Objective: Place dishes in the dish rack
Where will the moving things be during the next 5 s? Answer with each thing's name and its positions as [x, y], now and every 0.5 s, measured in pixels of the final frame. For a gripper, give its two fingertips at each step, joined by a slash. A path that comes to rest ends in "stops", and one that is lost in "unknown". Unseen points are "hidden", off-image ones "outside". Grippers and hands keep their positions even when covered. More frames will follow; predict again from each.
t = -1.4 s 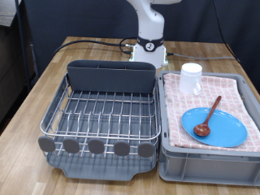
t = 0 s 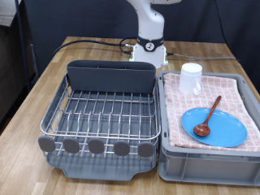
gripper: outside outside [210, 8]/[244, 12] [212, 11]/[246, 15] [213, 29]/[246, 35] [211, 48]/[244, 54] [214, 68]/[246, 74] [208, 90]/[238, 95] [198, 103]/[227, 109] [198, 107]/[226, 114] [199, 111]/[226, 118]

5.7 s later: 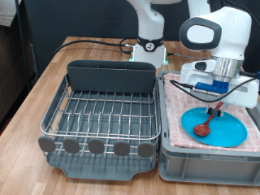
brown wooden spoon: [210, 119] [215, 114] [220, 102] [212, 83] [193, 72] [170, 62] [158, 54] [145, 46] [134, 39] [134, 39] [136, 45]
gripper: [209, 114]/[218, 116] [213, 114]/[216, 115] [222, 98]/[225, 99] [213, 76]/[216, 77] [195, 70]/[198, 71] [171, 60]/[172, 61] [162, 55]/[163, 56] [147, 45]/[147, 46] [134, 36]/[134, 37] [136, 36]/[136, 37] [141, 44]/[141, 45]

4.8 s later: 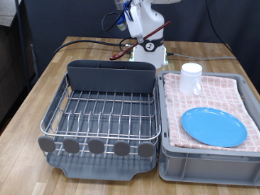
brown wooden spoon: [139, 42] [132, 51] [125, 61] [118, 74] stops
gripper: [141, 40]/[141, 41] [138, 49]/[138, 50] [128, 58]/[128, 59] [118, 59]/[117, 63] [122, 52]/[121, 62] [133, 35]/[136, 43] [158, 31]/[173, 38] [162, 33]/[183, 39] [178, 40]/[203, 47] [190, 65]/[217, 69] [183, 85]/[208, 88]

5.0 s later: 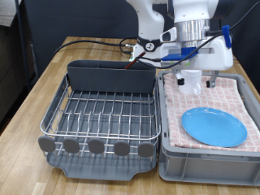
blue plate: [214, 127] [214, 127] [214, 127] [214, 127] [215, 127] [217, 128] [224, 129] [229, 129] [223, 121] [200, 104] [178, 88]
gripper: [183, 85]/[208, 88] [180, 95]/[204, 97] [183, 102]/[207, 104] [181, 107]/[206, 110] [183, 112]/[208, 116] [186, 117]/[212, 120] [189, 117]/[208, 120] [198, 118]/[202, 119] [197, 115]/[198, 115] [181, 92]/[182, 92] [161, 64]/[162, 64]

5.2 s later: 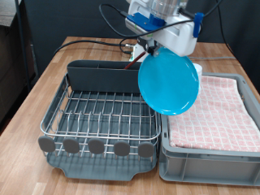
blue plate: [169, 81] [140, 71] [111, 61] [105, 59] [91, 57] [78, 55] [69, 53] [65, 61] [67, 73] [70, 83] [74, 93]
gripper: [150, 54]/[151, 54] [134, 47]/[134, 47] [96, 33]/[97, 33] [89, 30]/[89, 31] [70, 27]/[70, 27] [64, 26]/[64, 26] [57, 20]/[58, 20] [55, 31]/[55, 32] [58, 48]/[58, 48] [62, 63]/[63, 63] [66, 72]/[66, 72]

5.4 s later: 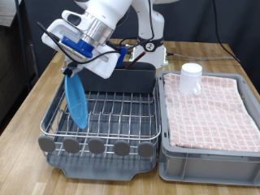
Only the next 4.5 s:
gripper: [66, 75]/[66, 76] [59, 73]/[70, 79] [51, 59]/[80, 68] [54, 33]/[86, 39] [75, 38]/[106, 40] [118, 46]/[149, 45] [143, 49]/[173, 47] [154, 49]/[183, 47] [169, 50]/[198, 47] [184, 54]/[211, 51]

